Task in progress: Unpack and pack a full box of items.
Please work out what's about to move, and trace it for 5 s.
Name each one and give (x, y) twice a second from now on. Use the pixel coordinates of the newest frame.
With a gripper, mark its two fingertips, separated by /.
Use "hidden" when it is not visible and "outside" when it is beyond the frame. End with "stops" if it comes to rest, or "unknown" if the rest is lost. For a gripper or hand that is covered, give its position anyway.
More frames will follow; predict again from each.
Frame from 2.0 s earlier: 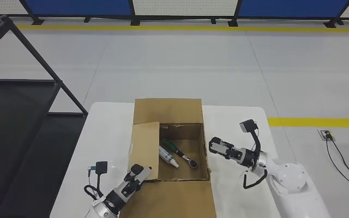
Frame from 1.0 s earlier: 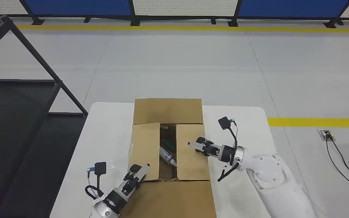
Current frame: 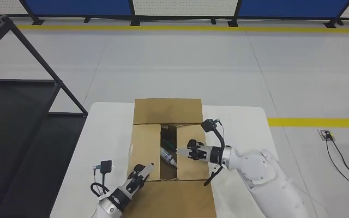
robot's left gripper: (143, 167)/(152, 163) (130, 161)/(132, 162) (118, 167)/(119, 170) (117, 177)/(110, 179) (116, 202)/(108, 203) (127, 203)/(124, 205) (128, 187)/(115, 192) (129, 161)/(127, 159) (135, 151)/(140, 144) (132, 145)/(135, 137) (86, 162)/(72, 151)
robot's right gripper: (176, 150)/(190, 144) (194, 122)/(202, 127) (195, 121)/(203, 128) (202, 100)/(209, 112) (197, 98)/(202, 111) (202, 98)/(200, 108) (199, 112)/(198, 117) (195, 120)/(198, 127) (197, 116)/(197, 132) (194, 130)/(194, 144) (191, 142)/(195, 147)

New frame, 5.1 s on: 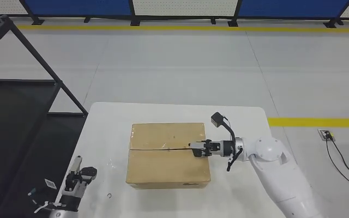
robot's left gripper: (91, 168)/(77, 156) (91, 176)/(81, 161) (88, 169)/(115, 169) (87, 167)/(120, 170) (95, 161)/(127, 172) (105, 156)/(133, 168) (104, 152)/(133, 162) (93, 155)/(124, 160) (84, 161)/(117, 165) (68, 164)/(107, 164) (54, 168)/(83, 162)
robot's right gripper: (190, 143)/(194, 148) (189, 142)/(195, 147) (189, 144)/(193, 148) (188, 146)/(194, 149) (189, 145)/(194, 150) (188, 147)/(193, 151) (187, 149)/(193, 153) (186, 150)/(192, 153) (185, 150)/(191, 153) (186, 148)/(192, 152) (185, 145)/(191, 150)

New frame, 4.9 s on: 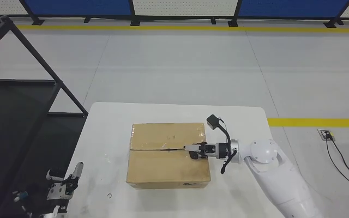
clear tape strip: (107, 159) (107, 159) (107, 159) (107, 159) (107, 159) (107, 159) (107, 159) (107, 159) (107, 159) (108, 159) (116, 158)
robot's left gripper: (55, 168)/(83, 162) (92, 171)/(97, 159) (107, 178)/(112, 162) (119, 173)/(113, 152) (123, 170)/(113, 148) (127, 165)/(114, 142) (126, 159)/(110, 138) (131, 167)/(117, 145) (131, 168)/(119, 145) (128, 166)/(115, 144) (131, 163)/(117, 140)
robot's right gripper: (185, 146)/(191, 150) (187, 144)/(193, 150) (188, 144)/(193, 150) (189, 145)/(194, 151) (189, 148)/(192, 152) (192, 153)/(192, 154) (192, 153)/(193, 155) (190, 151)/(191, 153) stops

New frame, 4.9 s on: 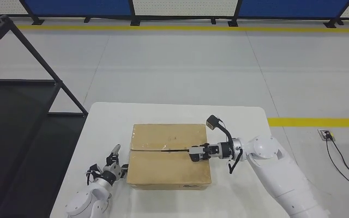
clear tape strip: (115, 159) (120, 155) (113, 151) (106, 148) (95, 144) (83, 140) (88, 136) (117, 137) (143, 143) (151, 147) (155, 150)
robot's left gripper: (131, 165)/(117, 143) (125, 154)/(106, 135) (115, 151)/(92, 136) (114, 146)/(89, 132) (99, 141)/(67, 130) (91, 137)/(55, 129) (98, 132)/(63, 124) (121, 131)/(97, 125) (147, 137)/(134, 130) (158, 137)/(151, 128) (168, 138)/(164, 127)
robot's right gripper: (189, 149)/(191, 153) (189, 150)/(191, 153) (188, 150)/(190, 154) (187, 151)/(190, 154) (187, 147)/(190, 151) (189, 142)/(192, 149) (189, 141)/(193, 149) (190, 140)/(193, 148) (189, 140)/(192, 148) (188, 144)/(192, 150) (192, 143)/(194, 150)

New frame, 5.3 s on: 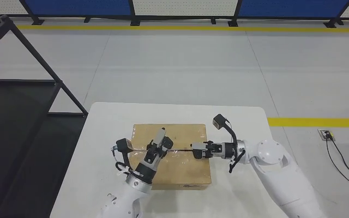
robot's left gripper: (166, 138)/(162, 128) (128, 154)/(119, 144) (127, 170)/(120, 160) (128, 169)/(120, 160) (118, 168)/(106, 158) (119, 168)/(106, 157) (119, 167)/(106, 157) (118, 167)/(105, 156) (116, 167)/(103, 156) stops
robot's right gripper: (192, 144)/(195, 150) (191, 148)/(195, 154) (184, 151)/(193, 158) (187, 152)/(195, 157) (189, 153)/(195, 158) (186, 155)/(194, 162) (180, 152)/(188, 160) (184, 146)/(186, 153) (182, 141)/(183, 151) (173, 142)/(180, 143) (177, 149)/(181, 145)

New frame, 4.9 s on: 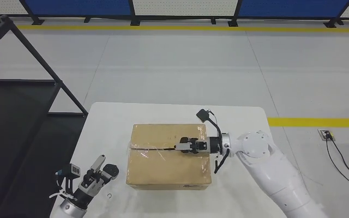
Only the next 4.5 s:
clear tape strip: (156, 152) (156, 152) (156, 152) (156, 152) (156, 152) (154, 152) (148, 152) (142, 153) (137, 153) (139, 151)
robot's left gripper: (115, 166)/(102, 155) (115, 165)/(102, 154) (115, 166)/(102, 154) (115, 166)/(102, 155) (115, 167)/(103, 155) (125, 171)/(117, 158) (128, 174)/(120, 161) (127, 177)/(120, 165) (125, 179)/(118, 172) (124, 174)/(124, 166)
robot's right gripper: (176, 146)/(181, 143) (181, 160)/(181, 155) (185, 159)/(180, 156) (175, 155)/(178, 152) (176, 153)/(176, 153) (169, 148)/(169, 148) (156, 145)/(156, 145) (147, 145)/(147, 145) stops

